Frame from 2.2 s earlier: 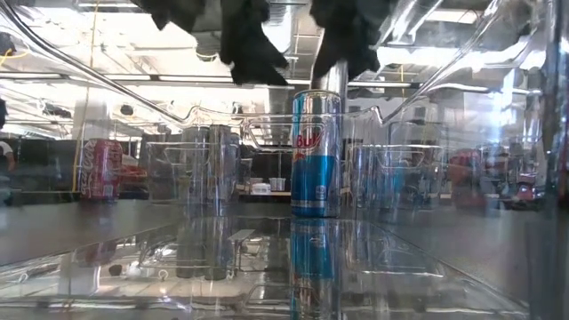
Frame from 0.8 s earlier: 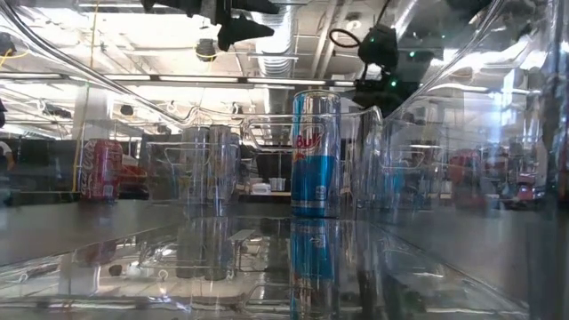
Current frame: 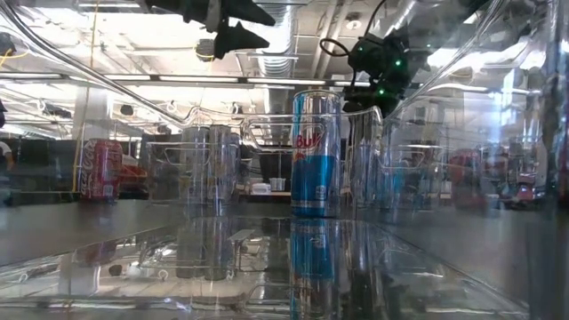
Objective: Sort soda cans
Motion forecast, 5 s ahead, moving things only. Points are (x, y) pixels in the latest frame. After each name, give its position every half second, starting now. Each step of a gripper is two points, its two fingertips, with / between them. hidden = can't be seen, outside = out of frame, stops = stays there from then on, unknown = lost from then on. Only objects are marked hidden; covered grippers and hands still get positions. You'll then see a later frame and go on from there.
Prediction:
robot's left gripper: (269, 43)/(273, 22) (267, 51)/(270, 30) (262, 74)/(256, 56) (282, 97)/(273, 78) (287, 108)/(277, 90) (291, 104)/(282, 85) (290, 105)/(281, 86) stops
robot's right gripper: (347, 151)/(360, 151) (348, 131)/(367, 134) (361, 65)/(372, 90) (360, 35)/(365, 74) (318, 61)/(329, 101) (311, 59)/(330, 105) (318, 67)/(334, 96) (315, 69)/(327, 98) (313, 86)/(323, 114) (302, 102)/(317, 127) (302, 101)/(317, 126)

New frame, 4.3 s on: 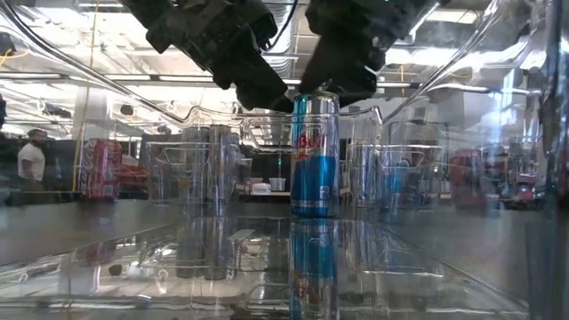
blue and silver Red Bull can: (315, 154) (321, 151) (327, 148) (345, 124) (376, 103) (394, 145) (389, 162) (388, 173) (389, 177) stops
robot's left gripper: (291, 104)/(282, 86) (290, 105)/(283, 86) (294, 106)/(291, 88) (274, 63)/(278, 48) (246, 66)/(252, 51) (232, 76)/(237, 63) (218, 80)/(224, 66) (189, 78)/(196, 67) (178, 87)/(188, 77) (170, 87)/(183, 75) (110, 107)/(131, 105)
robot's right gripper: (301, 94)/(315, 120) (303, 102)/(318, 127) (306, 107)/(318, 127) (326, 58)/(335, 74) (378, 72)/(387, 81) (386, 129)/(397, 133) (373, 150)/(385, 154) (376, 141)/(389, 145) (376, 144)/(388, 147) (371, 141)/(388, 147) (373, 82)/(391, 95)

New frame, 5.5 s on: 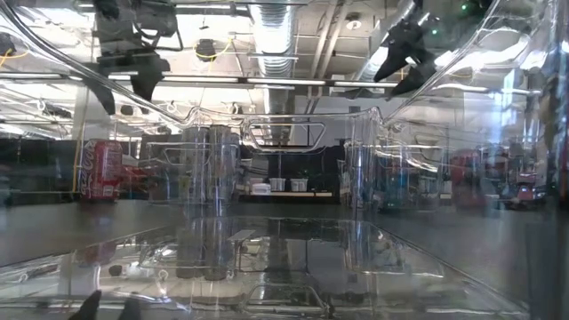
red Coca-Cola can: (100, 171) (100, 171) (100, 171) (100, 171) (106, 171) (126, 133) (150, 86) (173, 39) (253, 7) (259, 38) (253, 101)
robot's left gripper: (114, 113)/(145, 114) (83, 125)/(123, 131) (84, 138)/(124, 147) (84, 155)/(128, 161) (93, 156)/(126, 161) (94, 122)/(125, 123) (122, 65)/(144, 51) (169, 40)/(176, 14) outside (265, 21)/outside (256, 93)/(245, 68)
robot's right gripper: (372, 80)/(389, 94) (360, 87)/(376, 100) (360, 89)/(375, 102) (361, 89)/(375, 101) (363, 93)/(377, 104) (365, 95)/(380, 109) (343, 17)/(357, 49) (359, 9)/(378, 45) (389, 20)/(405, 53) (410, 5)/(418, 44) outside/(461, 31)

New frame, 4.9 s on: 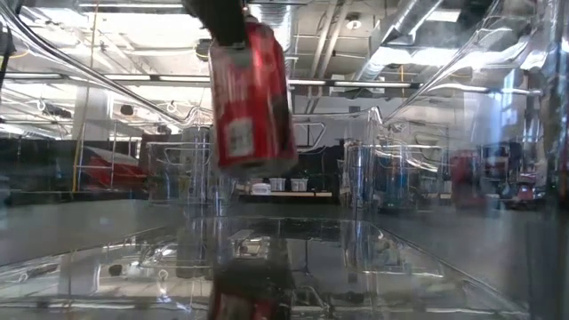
red Coca-Cola can: (252, 98) (255, 113) (260, 132) (259, 156) stops
clear plastic bin: (280, 169) (262, 149) (248, 132) stops
robot's left gripper: (257, 87)/(245, 58) (250, 108)/(246, 99) (262, 112)/(264, 102) (262, 133)/(267, 125) (266, 130)/(274, 115) (282, 79)/(292, 50) (266, 30)/(278, 3) (269, 32)/(277, 1) (270, 33)/outside (275, 32)/outside (255, 48)/(260, 30)
robot's right gripper: outside/(456, 34) outside/(467, 25) outside/(478, 44) outside/(512, 53) outside/(520, 52) outside outside outside outside outside outside

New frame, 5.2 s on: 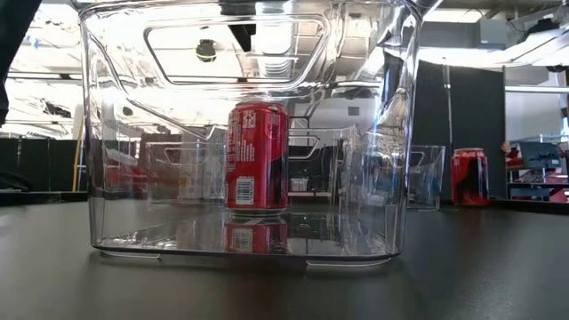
red Coca-Cola can: hidden (533, 78) (459, 92) (385, 106) (326, 124) (324, 154) (320, 155) (317, 149) (315, 154) (314, 158) (314, 158)
robot's left gripper: (246, 52)/(249, 36) (241, 48)/(244, 30) (230, 29)/(240, 13) (217, 12)/outside outside outside outside outside outside outside outside
robot's right gripper: outside (552, 21)/(560, 57) outside/(401, 33) (337, 24)/(342, 56) (340, 88)/(339, 106) (336, 120)/(334, 132) (326, 123)/(328, 131) (321, 115)/(318, 126) (315, 68)/(314, 92) (343, 21)/(356, 40) (359, 55)/(381, 62)

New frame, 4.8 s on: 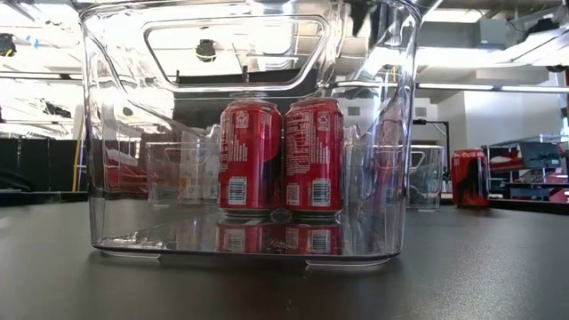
red Coca-Cola can: (469, 179) (469, 179) (469, 179) (469, 179) (469, 179) (469, 179) (469, 179) (469, 179) (468, 179) (465, 179) (449, 172)
robot's left gripper: outside outside outside outside outside (199, 23)/(199, 10) (190, 42)/(188, 34) (174, 41)/(174, 29) (175, 38)/(176, 26) (179, 37)/(181, 25) (184, 40)/(187, 32)
robot's right gripper: (352, 39)/(372, 50) (379, 74)/(404, 76) (415, 117)/(443, 116) (426, 132)/(456, 129) (415, 138)/(444, 137) (417, 124)/(450, 117) (452, 131)/(490, 122) (449, 149)/(488, 144) (453, 162)/(492, 158) (455, 165)/(489, 162) (433, 157)/(464, 155)

